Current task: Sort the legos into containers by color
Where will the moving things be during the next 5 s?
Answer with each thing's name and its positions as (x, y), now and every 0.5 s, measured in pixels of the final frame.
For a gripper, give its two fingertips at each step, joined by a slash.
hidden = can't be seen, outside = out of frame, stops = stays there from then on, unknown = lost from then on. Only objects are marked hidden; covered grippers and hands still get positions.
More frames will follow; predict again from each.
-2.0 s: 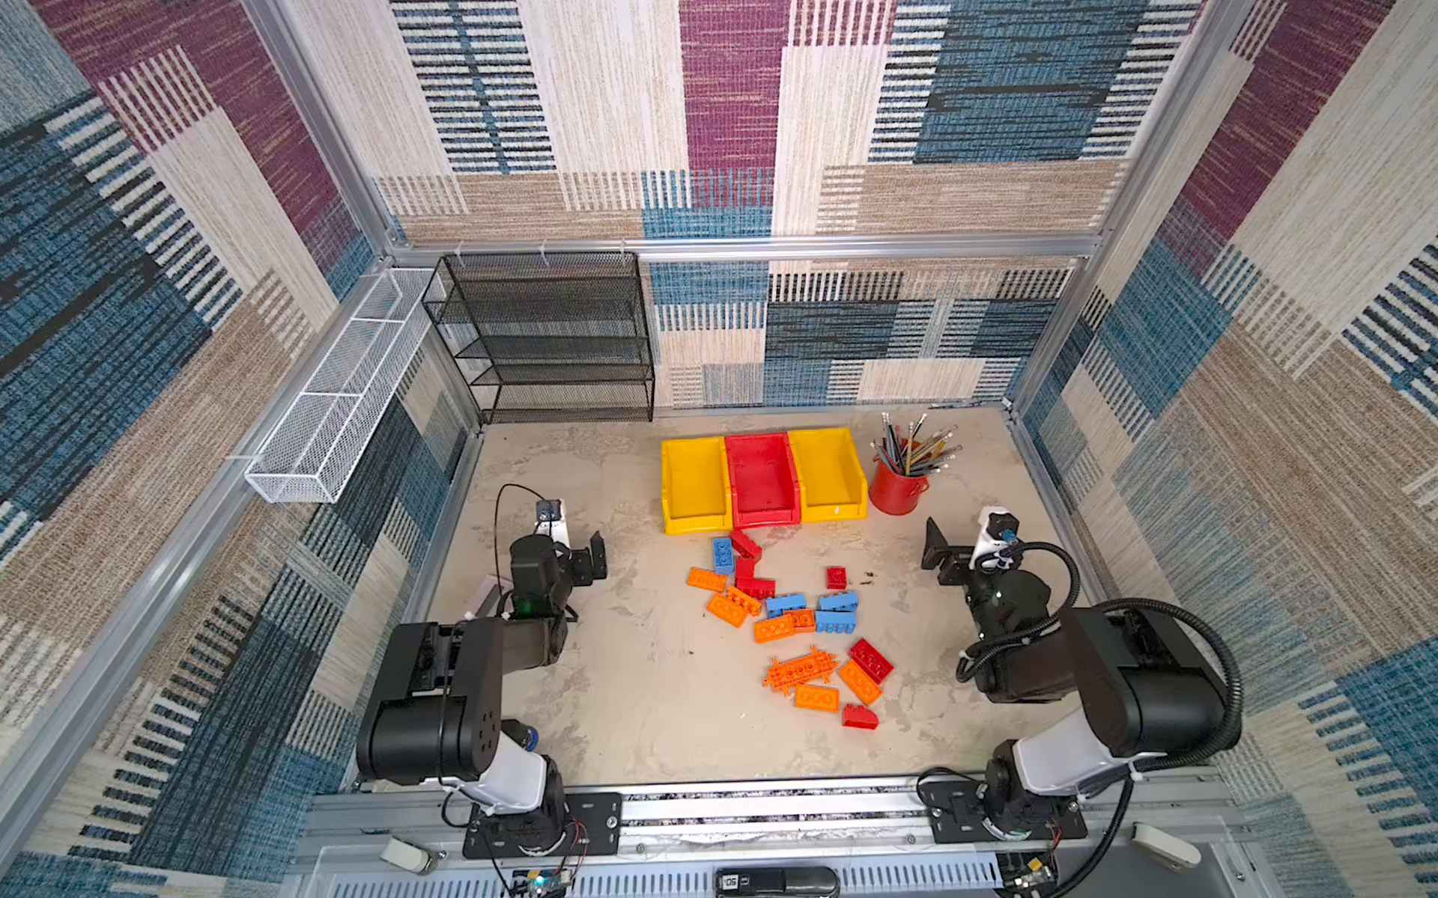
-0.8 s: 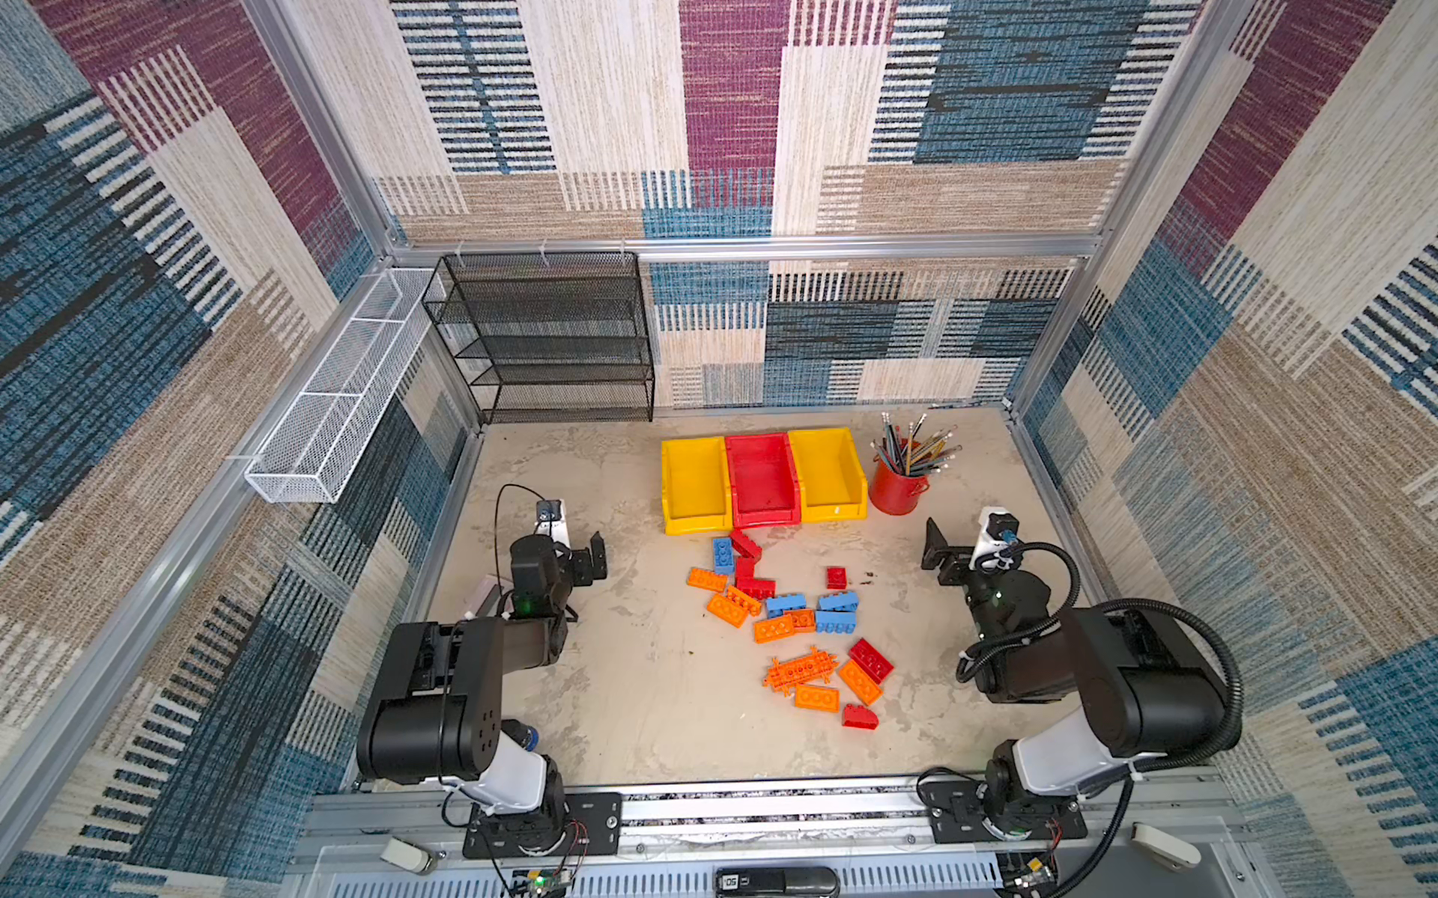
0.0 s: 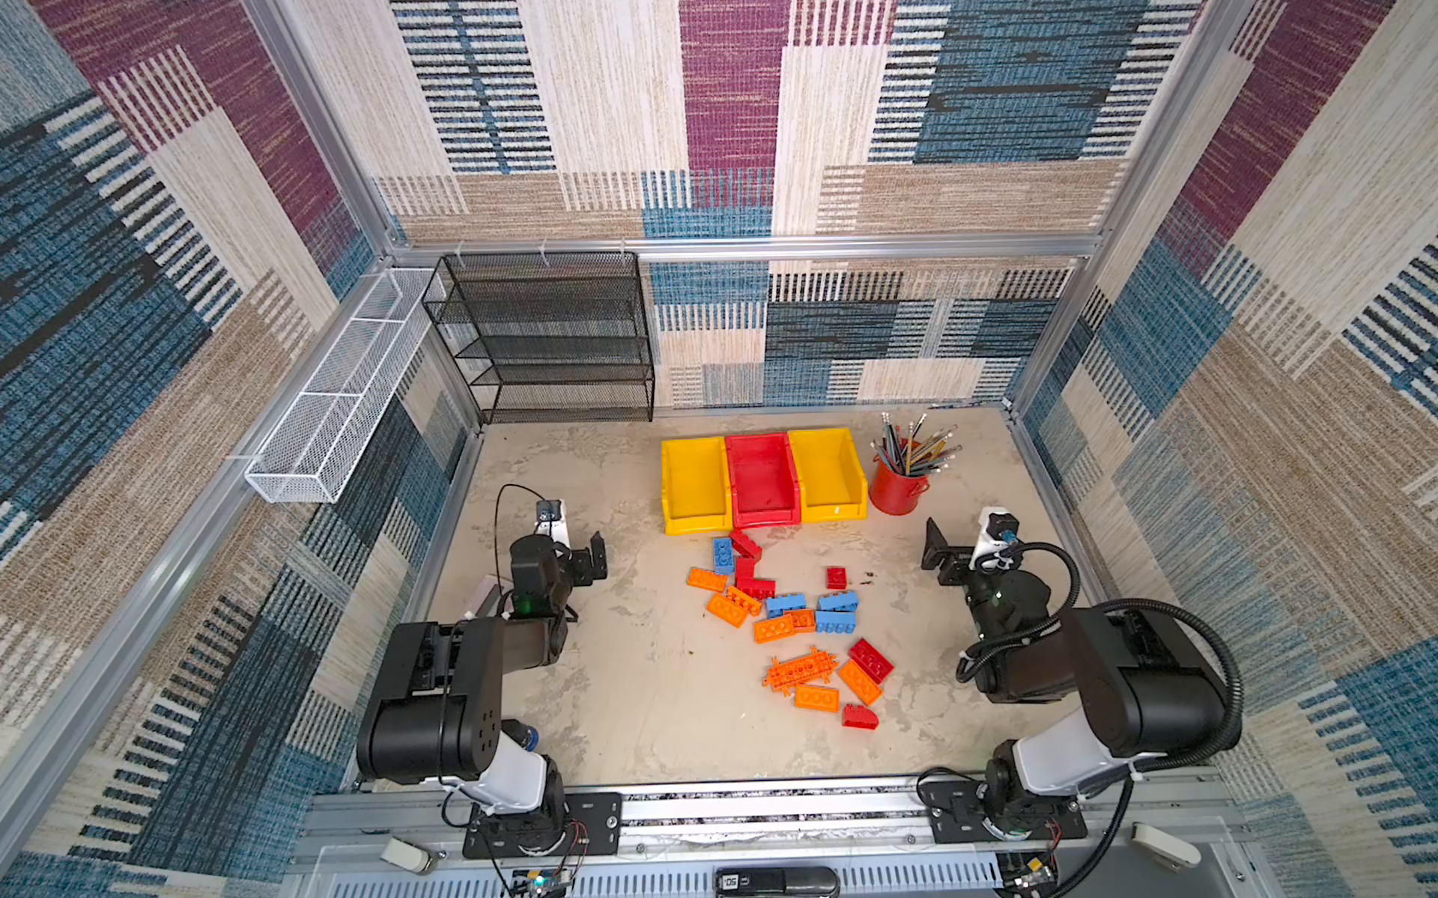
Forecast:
left gripper: (598, 532)/(546, 532) (598, 532)/(546, 532) (598, 532)/(546, 532) (596, 528)/(544, 528) (630, 526)/(578, 521) (695, 557)/(643, 543) (713, 587)/(663, 571) (720, 585)/(672, 570) (722, 580)/(675, 564) (728, 570)/(683, 555) (739, 546)/(695, 532)
right gripper: (930, 519)/(984, 523) (930, 519)/(984, 523) (930, 519)/(984, 523) (934, 516)/(988, 521) (917, 498)/(968, 500) (870, 541)/(912, 536) (837, 557)/(870, 550) (822, 563)/(854, 556) (823, 563)/(844, 559) (813, 528)/(834, 523) (809, 472)/(829, 468)

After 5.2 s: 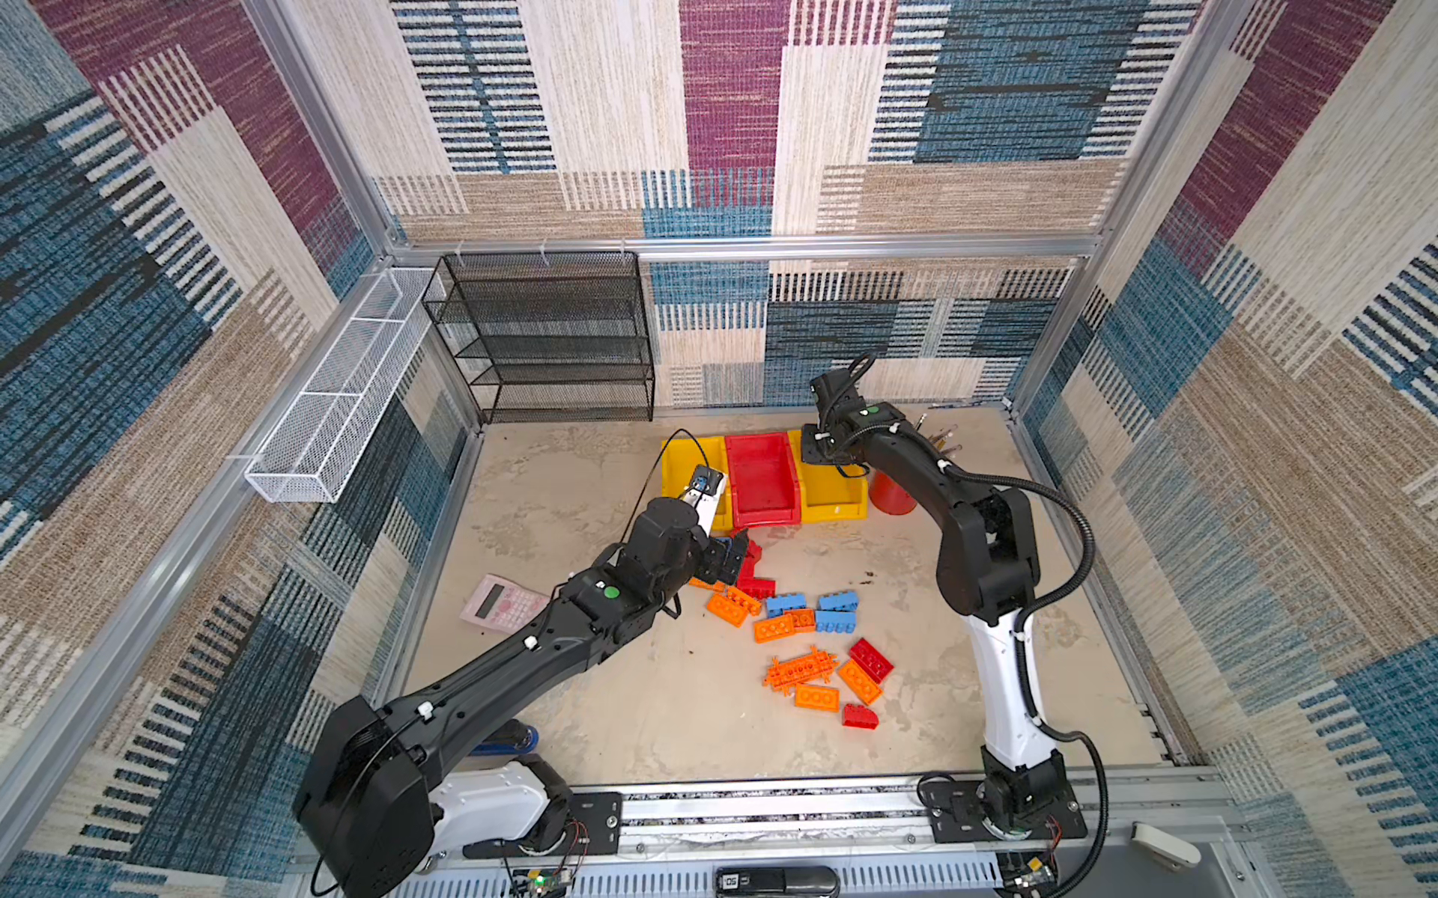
left gripper: (744, 534)/(701, 521) (735, 534)/(692, 521) (711, 575)/(661, 561) (697, 610)/(638, 597) (692, 612)/(634, 601) (693, 602)/(638, 592) (704, 589)/(653, 577) (730, 565)/(683, 551) (759, 537)/(715, 521) (746, 552)/(701, 536) (710, 592)/(655, 581)
right gripper: (807, 447)/(827, 442) (793, 438)/(827, 433) (797, 501)/(830, 492) (786, 555)/(815, 542) (755, 546)/(780, 532) (738, 542)/(757, 529) (743, 535)/(758, 524) (773, 501)/(789, 492) (807, 453)/(828, 447) (793, 482)/(819, 471) (752, 544)/(777, 528)

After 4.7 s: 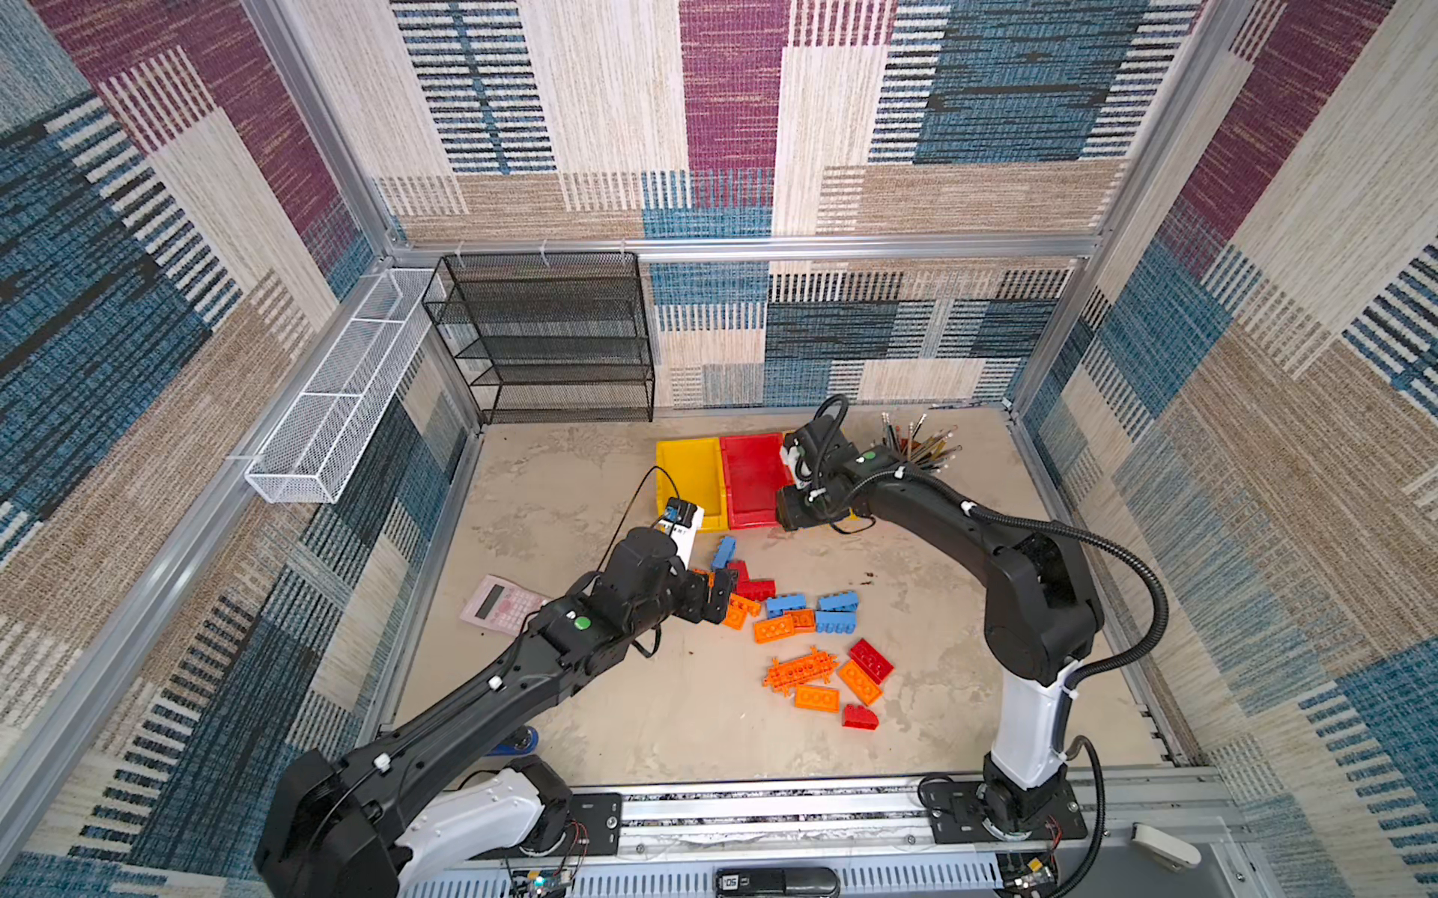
red brick: (737, 572) hidden hidden hidden hidden (806, 469) stops
left gripper: (733, 570)/(685, 555) (699, 602)/(639, 593) (690, 611)/(629, 602) (706, 593)/(650, 580) (748, 552)/(699, 539) (745, 549)/(694, 533) (719, 597)/(661, 581) (698, 616)/(635, 607) (694, 609)/(636, 600) (707, 594)/(648, 581) (699, 588)/(642, 578)
right gripper: (780, 512)/(804, 496) (739, 560)/(764, 544) (731, 571)/(751, 558) (765, 511)/(783, 501) (807, 447)/(825, 440) (795, 462)/(824, 453) (773, 559)/(798, 543) (756, 582)/(777, 564) (747, 588)/(763, 570) stops

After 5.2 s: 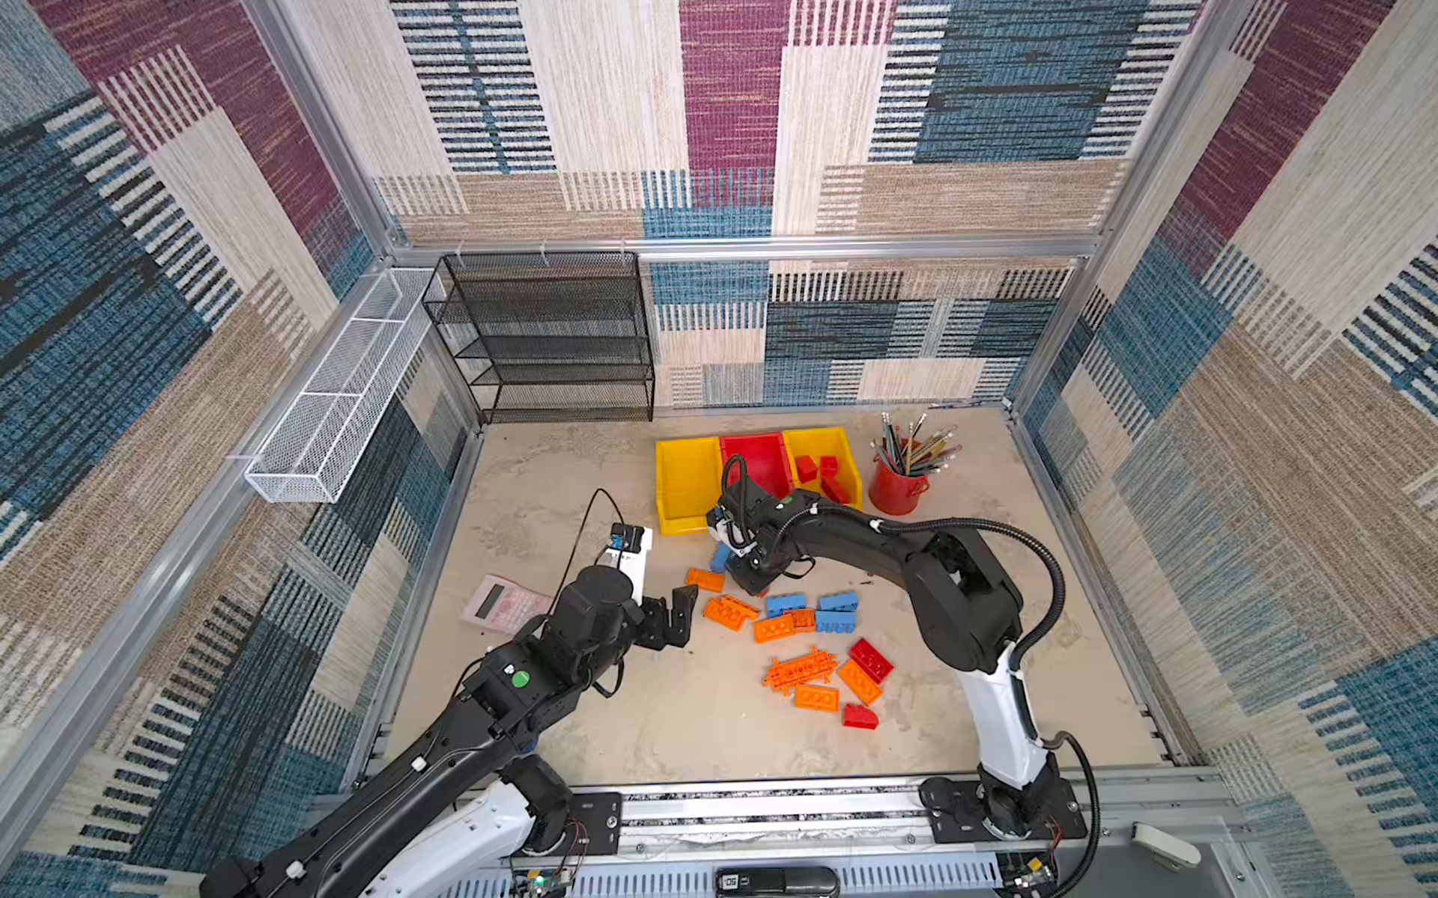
wide red brick: (870, 660) (870, 660) (870, 660) (870, 660) (870, 660) (873, 663) (878, 667) (869, 627) (856, 566) (822, 467) (822, 470)
left gripper: (694, 586)/(638, 577) (726, 553)/(678, 539) (750, 522)/(702, 508) (756, 557)/(708, 539) (774, 644)/(724, 617) (761, 652)/(707, 629) (750, 646)/(697, 626) (747, 633)/(694, 613) (741, 581)/(691, 564) (753, 514)/(706, 497) (778, 548)/(733, 521)
right gripper: (744, 584)/(757, 568) (781, 500)/(796, 489) (804, 453)/(826, 444) (821, 509)/(849, 498) (849, 630)/(879, 615) (854, 646)/(885, 632) (861, 656)/(888, 645) (854, 616)/(879, 606) (830, 505)/(857, 498) (811, 433)/(844, 429) (820, 491)/(859, 484)

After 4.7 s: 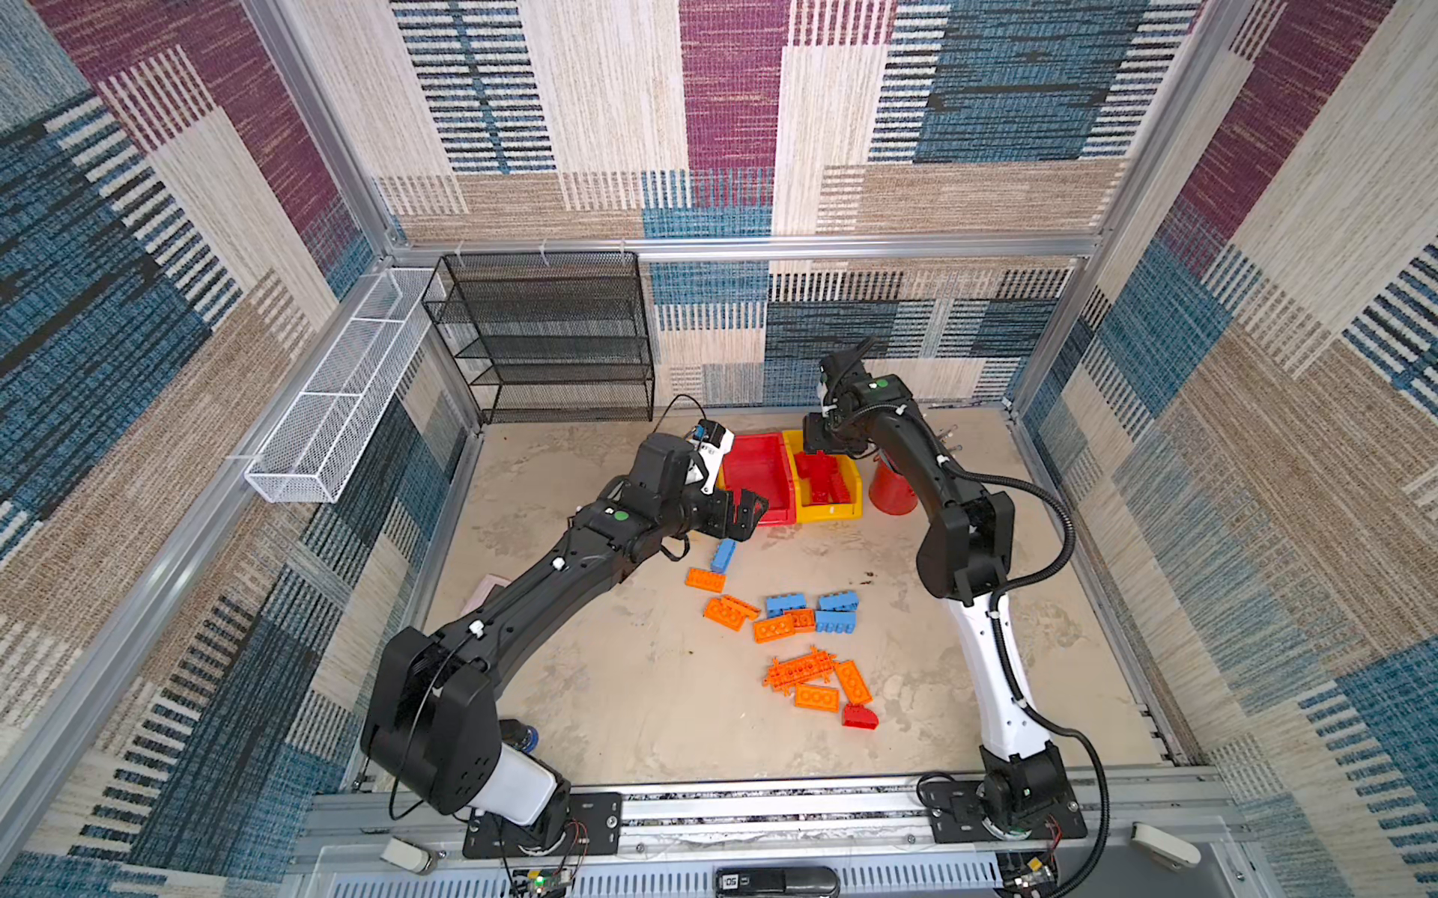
left gripper: (764, 498)/(719, 480) (788, 580)/(741, 548) (773, 640)/(719, 608) (746, 653)/(686, 626) (737, 651)/(678, 627) (732, 651)/(674, 629) (726, 651)/(665, 631) (724, 649)/(665, 629) (723, 621)/(669, 601) (723, 580)/(674, 560) (725, 548)/(680, 530)
right gripper: (807, 436)/(845, 431) (829, 527)/(869, 519) (841, 638)/(878, 631) (837, 695)/(874, 688) (829, 710)/(865, 703) (829, 721)/(860, 712) (832, 721)/(861, 712) (835, 721)/(862, 712) (826, 637)/(852, 629) (812, 512)/(836, 505) (801, 448)/(830, 441)

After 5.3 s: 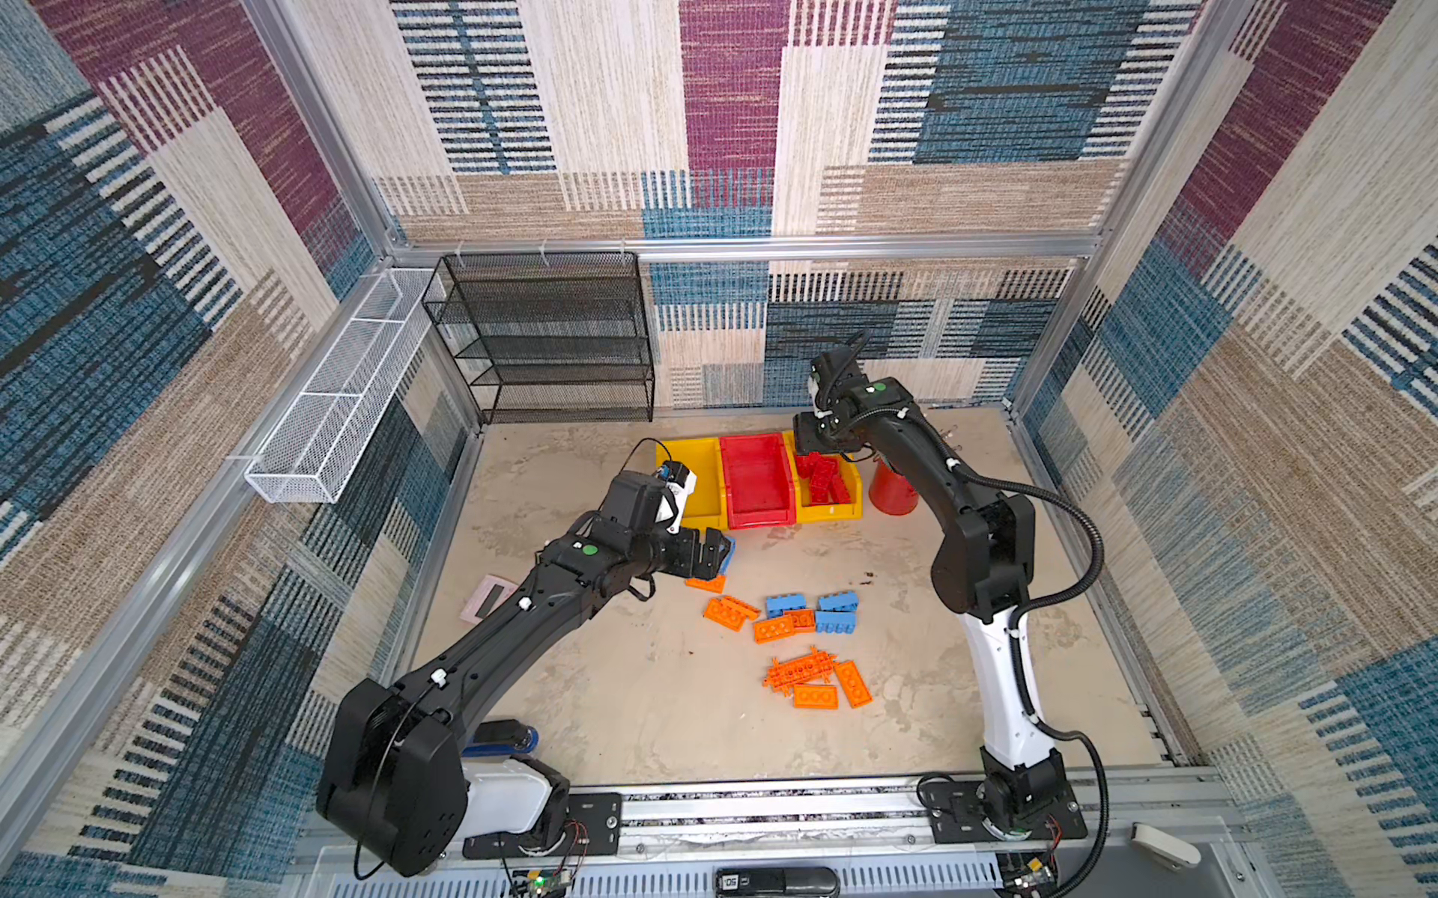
blue brick: (723, 552) (723, 552) hidden hidden hidden hidden hidden (756, 479) stops
left gripper: (726, 534)/(683, 519) (732, 553)/(692, 534) (744, 550)/(710, 532) (738, 549)/(712, 537) (731, 554)/(714, 544) (741, 531)/(724, 522) (765, 477)/(747, 470) (761, 469)/(728, 460) (732, 495)/(692, 484) (676, 559)/(625, 550) (663, 584)/(602, 579)
right gripper: (795, 436)/(831, 429) (814, 482)/(859, 474) (838, 555)/(890, 543) (833, 534)/(885, 520) (832, 514)/(883, 500) (831, 504)/(883, 491) (842, 501)/(892, 488) (834, 513)/(882, 498) (802, 549)/(844, 532) (766, 595)/(804, 577) (753, 599)/(791, 581)

